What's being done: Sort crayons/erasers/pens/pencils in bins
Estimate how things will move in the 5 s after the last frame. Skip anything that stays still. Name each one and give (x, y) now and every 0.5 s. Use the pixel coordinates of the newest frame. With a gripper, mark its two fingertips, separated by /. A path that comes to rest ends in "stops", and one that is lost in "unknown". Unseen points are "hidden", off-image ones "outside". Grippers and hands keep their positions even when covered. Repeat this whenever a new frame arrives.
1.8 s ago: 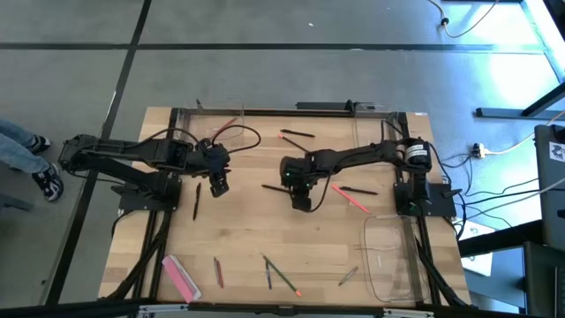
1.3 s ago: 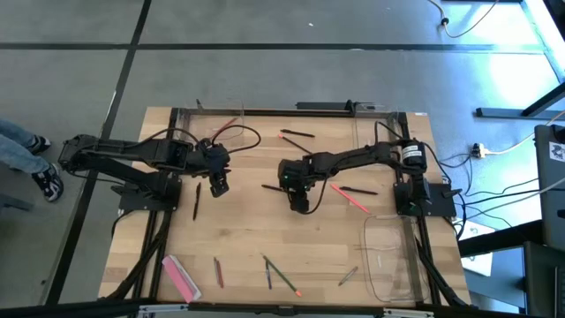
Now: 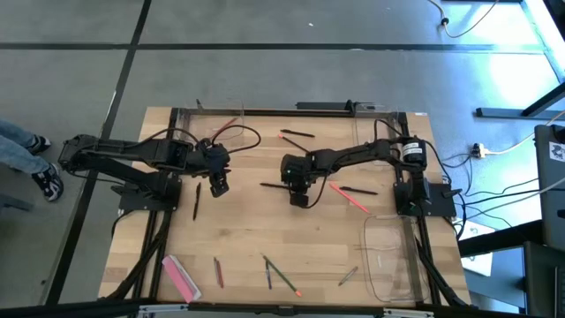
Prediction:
black pen: (279, 186) (279, 188) (279, 188) (278, 189) (279, 191) (281, 196) (282, 202) stops
robot's left gripper: (229, 167)/(230, 171) (228, 167)/(230, 171) (229, 167)/(230, 171) (234, 173)/(235, 177) (239, 178)/(240, 182) stops
robot's right gripper: (294, 189)/(294, 187) (294, 192)/(294, 191) (294, 191)/(294, 191) (294, 191)/(294, 191) (294, 194)/(295, 191) (297, 199)/(297, 196) (298, 203)/(297, 196) (298, 203)/(298, 197) stops

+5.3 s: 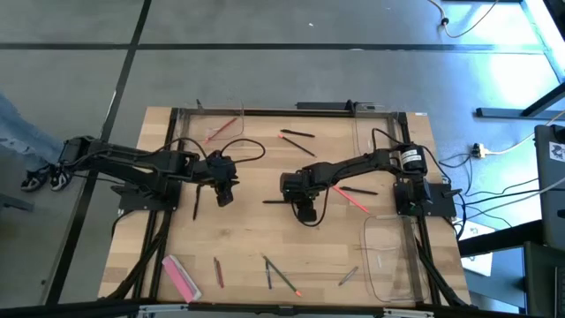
black pen: (282, 201) (281, 201) (281, 201) (281, 201) (280, 200) (279, 197) (277, 195) (274, 192) (279, 182) (295, 162) hidden
robot's right gripper: (300, 206)/(300, 200) (300, 204)/(300, 202) (300, 204)/(300, 202) (300, 204)/(300, 202) (297, 203)/(297, 202) (295, 202)/(295, 201) (295, 195)/(295, 193) (290, 193)/(290, 191) (294, 183)/(294, 182) (306, 162)/(306, 160) (340, 129)/(341, 128)

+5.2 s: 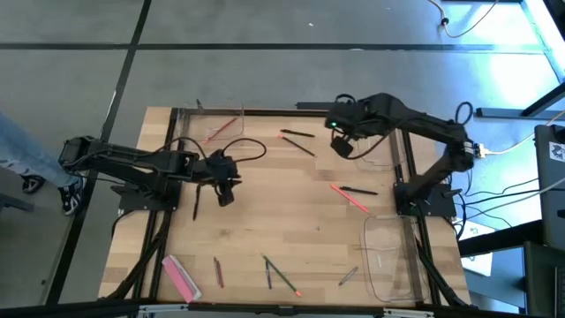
robot's right gripper: (352, 127)/(353, 127) (366, 137)/(366, 137) (359, 153)/(359, 153) (351, 164)/(355, 159) (350, 181)/(355, 173) (348, 191)/(351, 183) (342, 189)/(343, 181) (342, 190)/(345, 182) (349, 190)/(356, 184) stops

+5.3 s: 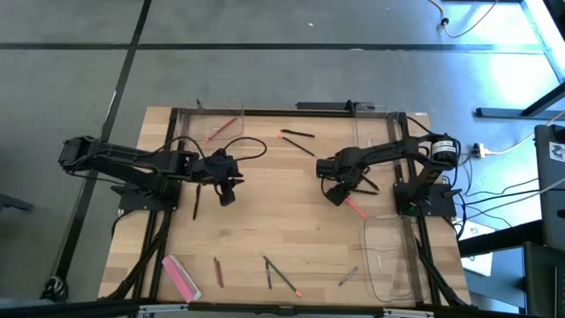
black pen with clip: (358, 190) (356, 195) (355, 198) (352, 197) (351, 188) (353, 169) (361, 146) (372, 140) (373, 146) stops
robot's right gripper: (345, 194)/(351, 187) (345, 192)/(348, 189) (345, 192)/(347, 190) (343, 190)/(345, 188) (340, 188)/(342, 186) (336, 172)/(338, 170) (354, 136)/(356, 134) (369, 124)/(371, 123) (369, 141)/(372, 140) (369, 141)/(373, 140) (362, 137)/(370, 133)

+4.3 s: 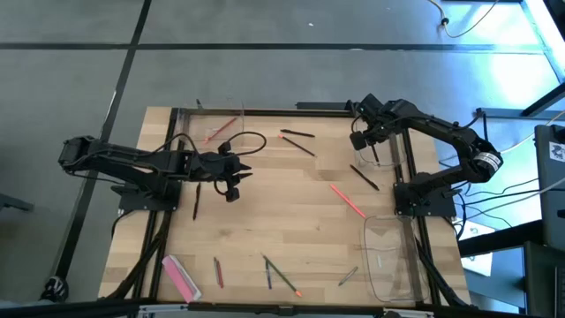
robot's left gripper: (251, 170)/(252, 174) (251, 170)/(252, 174) (250, 170)/(251, 174) (249, 166)/(251, 170) (249, 164)/(251, 167) (248, 159)/(250, 163) stops
robot's right gripper: (369, 141)/(372, 140) (367, 142)/(374, 139) (352, 149)/(358, 143) (363, 175)/(370, 171) (375, 193)/(381, 188) (374, 191)/(380, 186) (370, 188)/(375, 182) (370, 189)/(375, 184) (367, 194)/(372, 189) (367, 193)/(372, 188) (370, 190)/(371, 188)

